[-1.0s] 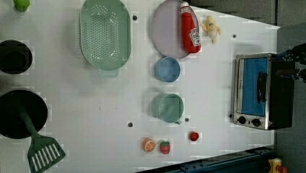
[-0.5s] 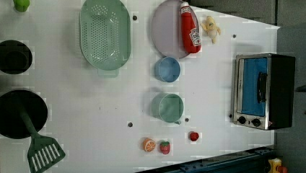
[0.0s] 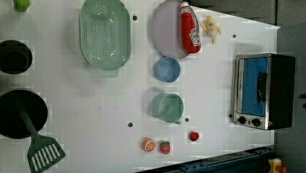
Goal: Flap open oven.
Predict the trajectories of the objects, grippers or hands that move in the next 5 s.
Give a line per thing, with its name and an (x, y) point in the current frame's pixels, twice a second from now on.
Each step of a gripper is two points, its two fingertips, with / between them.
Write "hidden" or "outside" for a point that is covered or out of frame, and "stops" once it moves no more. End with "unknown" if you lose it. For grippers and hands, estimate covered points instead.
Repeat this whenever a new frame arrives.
blue oven door with black handle: (253, 86) (253, 86) (253, 86) (253, 86) (253, 86) (253, 86) (253, 86) (249, 86) (233, 86) (228, 86) (228, 86)
black two-finger gripper: (303, 106)/(299, 97) (282, 106)/(280, 102) (278, 105)/(277, 102) (275, 99)/(275, 96) (267, 92)/(267, 90) (262, 91)/(262, 89) (261, 90)/(261, 88) (249, 86)/(249, 84) (224, 86)/(224, 84) (215, 86)/(215, 82) (215, 78)/(215, 71)

